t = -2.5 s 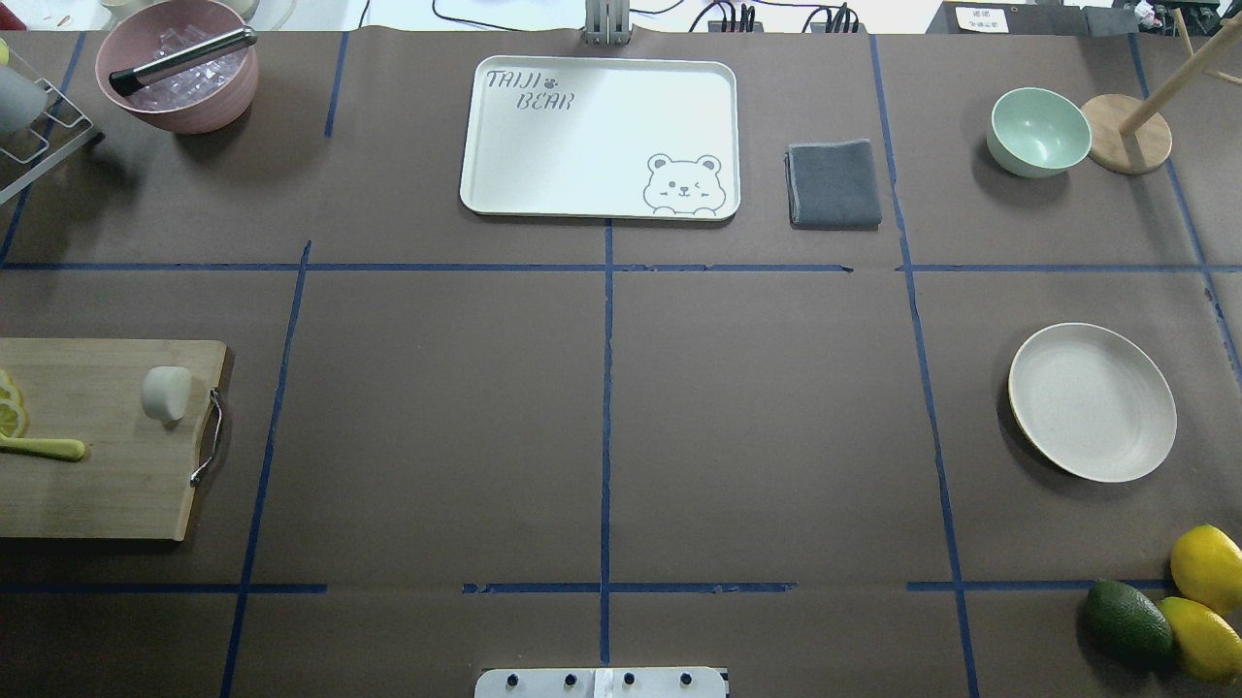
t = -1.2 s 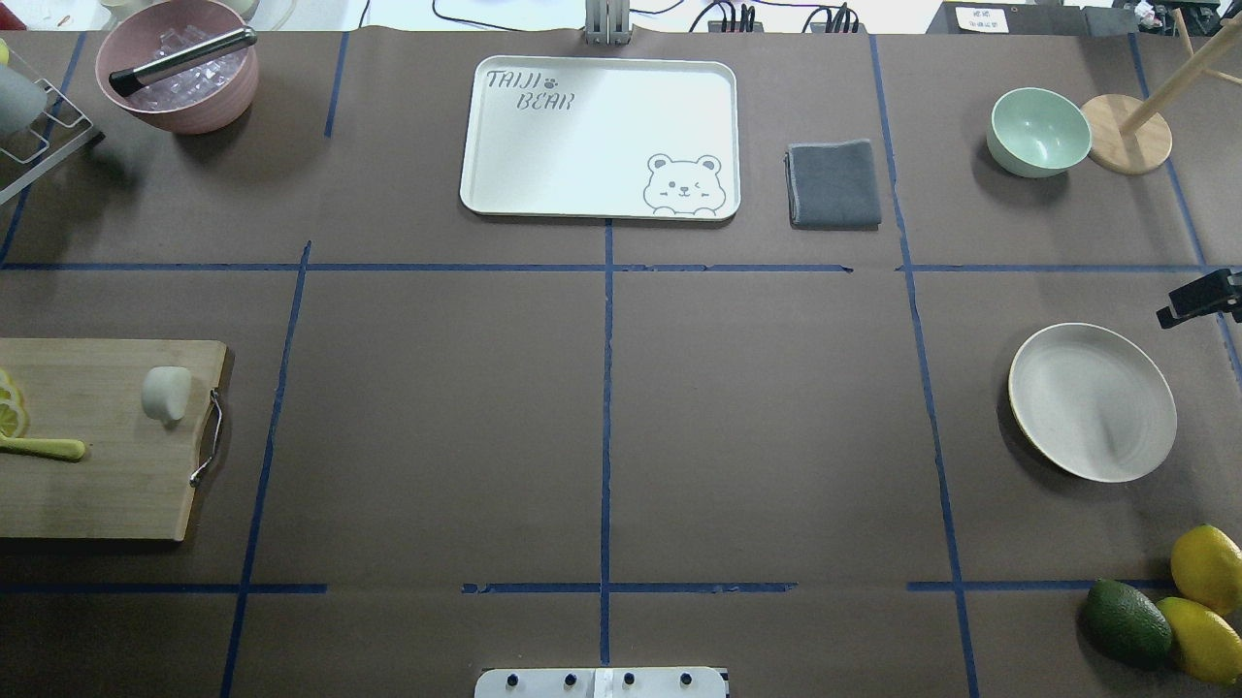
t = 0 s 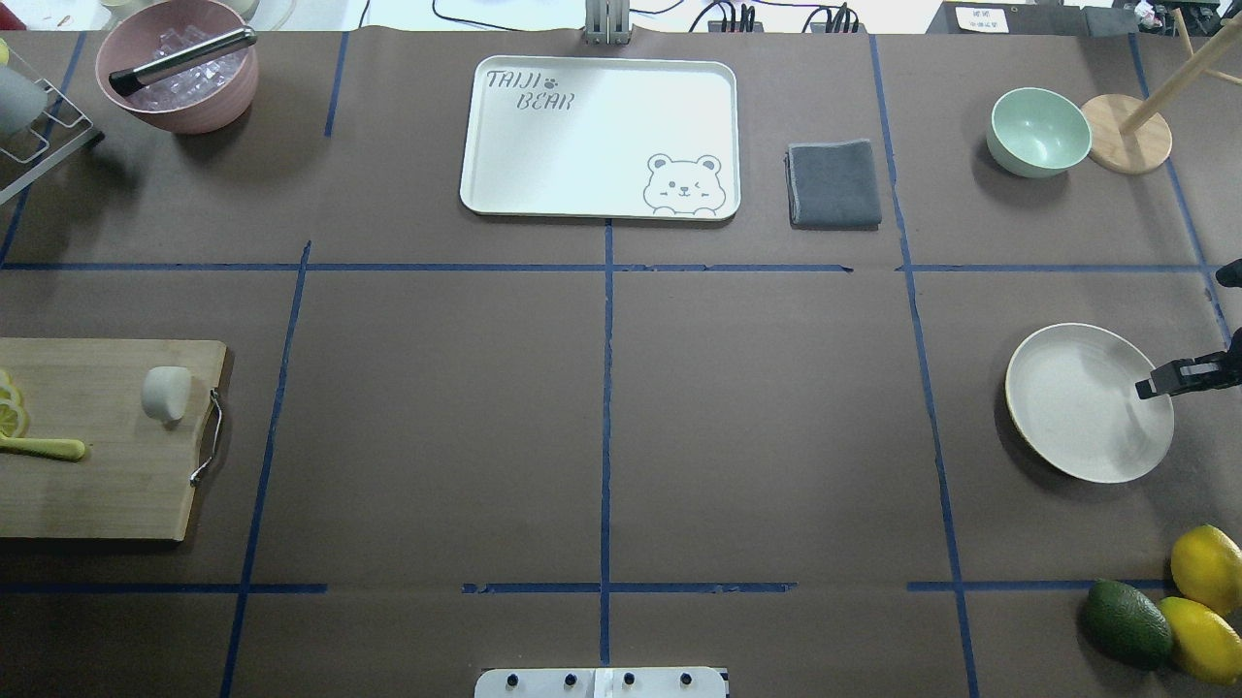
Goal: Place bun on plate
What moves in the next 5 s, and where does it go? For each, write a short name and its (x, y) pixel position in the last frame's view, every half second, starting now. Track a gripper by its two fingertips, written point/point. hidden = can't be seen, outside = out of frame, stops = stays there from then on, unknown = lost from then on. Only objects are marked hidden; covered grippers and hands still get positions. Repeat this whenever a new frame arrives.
round white plate: (1089, 401) (1066, 404) (1005, 387) (843, 379) (682, 370) (601, 376) (590, 384) stops
robot's right gripper: (1138, 389)/(1168, 386) (1148, 391)/(1150, 390) (1093, 368)/(1095, 368) (909, 342)/(911, 343) (714, 358)/(715, 358) (666, 380)/(680, 383) (742, 319)/(808, 328) (974, 266)/(1048, 255) outside outside outside

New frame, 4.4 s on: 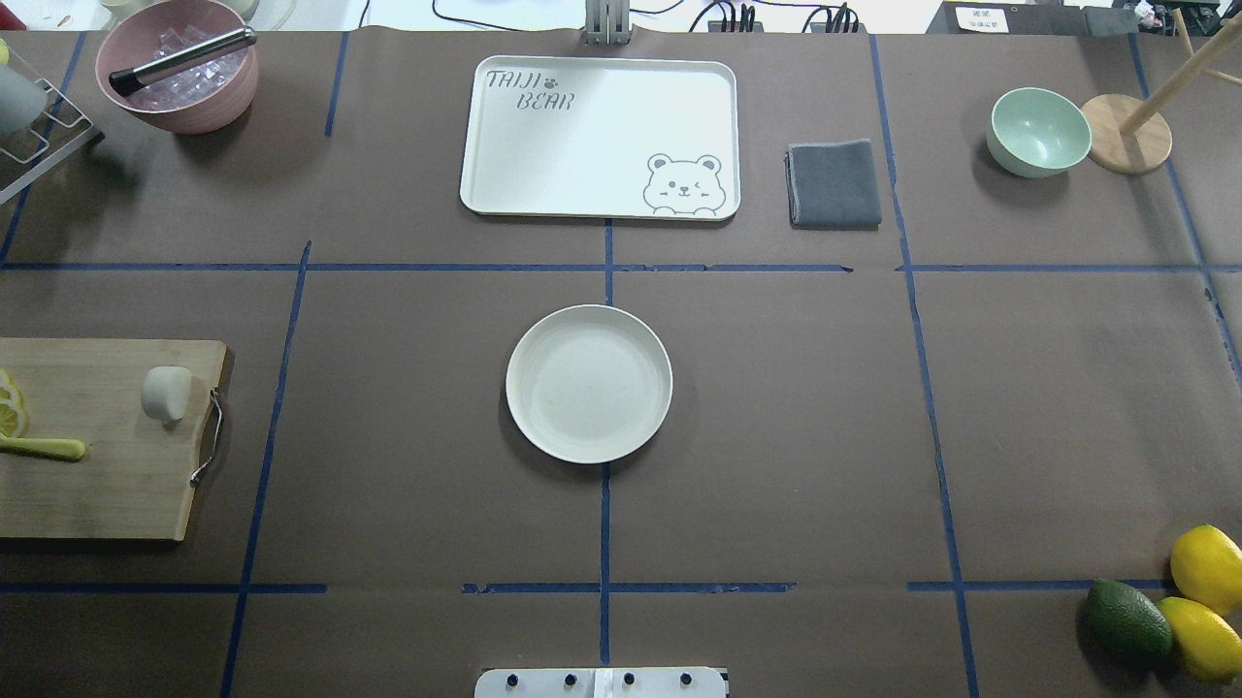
small white bun: (167, 392) (167, 392) (167, 392) (167, 392) (167, 392) (179, 387) (225, 359) (428, 373) (567, 387) (603, 396) (603, 396)
robot's left gripper: outside outside (15, 296)/(91, 305) (103, 367)/(177, 371) (131, 392)/(193, 396) (168, 388)/(192, 390) (266, 346)/(286, 346) (471, 380)/(493, 378) (587, 392)/(610, 388) (585, 397)/(625, 391) (504, 363)/(581, 363)

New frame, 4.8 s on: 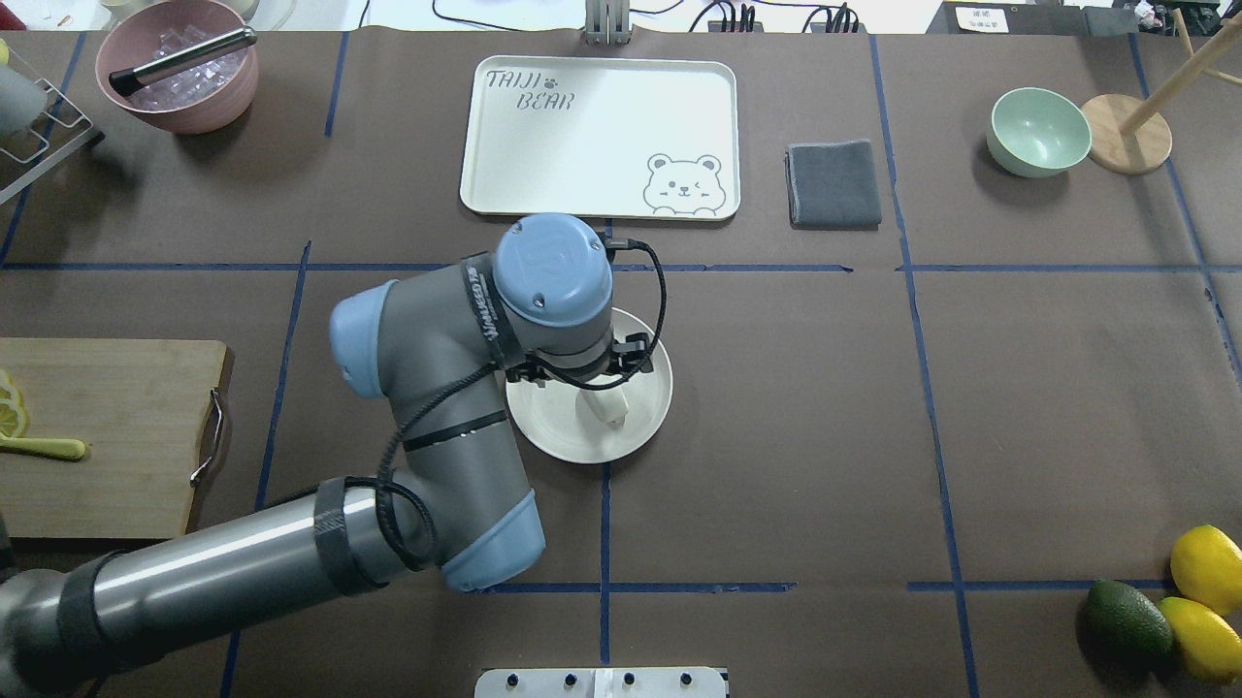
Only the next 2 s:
robot's left gripper: (548, 381)/(620, 376) (336, 302)/(415, 318) outside/(46, 255) outside outside

